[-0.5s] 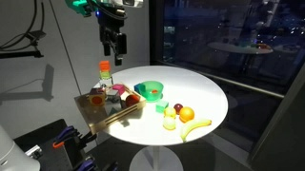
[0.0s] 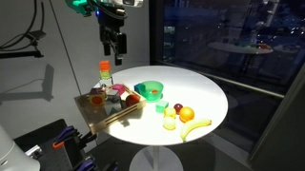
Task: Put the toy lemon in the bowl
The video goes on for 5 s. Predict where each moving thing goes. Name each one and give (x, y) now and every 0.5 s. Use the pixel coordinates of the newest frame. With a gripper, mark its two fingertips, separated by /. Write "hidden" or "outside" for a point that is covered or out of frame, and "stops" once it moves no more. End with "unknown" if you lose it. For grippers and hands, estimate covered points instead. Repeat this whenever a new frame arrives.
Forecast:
gripper: (117, 65)/(108, 56) (123, 67)/(113, 58) (136, 73)/(127, 64) (151, 83)/(140, 74) (161, 90)/(145, 83) (169, 94)/(152, 88) (169, 94)/(152, 88) (169, 102)/(152, 96) (175, 113)/(157, 106) (178, 118)/(160, 112) (177, 119)/(160, 113)

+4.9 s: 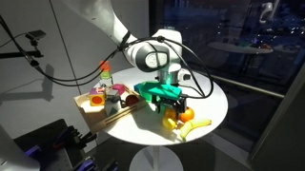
yellow toy lemon: (169, 123) (169, 123) (169, 123) (170, 122) (172, 118) (173, 112) (168, 101) (162, 89) (155, 88) (151, 95) (150, 94)
gripper: (177, 119)/(159, 113) (179, 122)/(161, 116) (179, 125)/(161, 118) (177, 127)/(163, 122) (179, 125)/(166, 120) (181, 115)/(168, 111) (177, 99)/(165, 96) (169, 88)/(158, 86) (160, 85)/(151, 82) (163, 87)/(150, 84) (161, 94)/(149, 90)

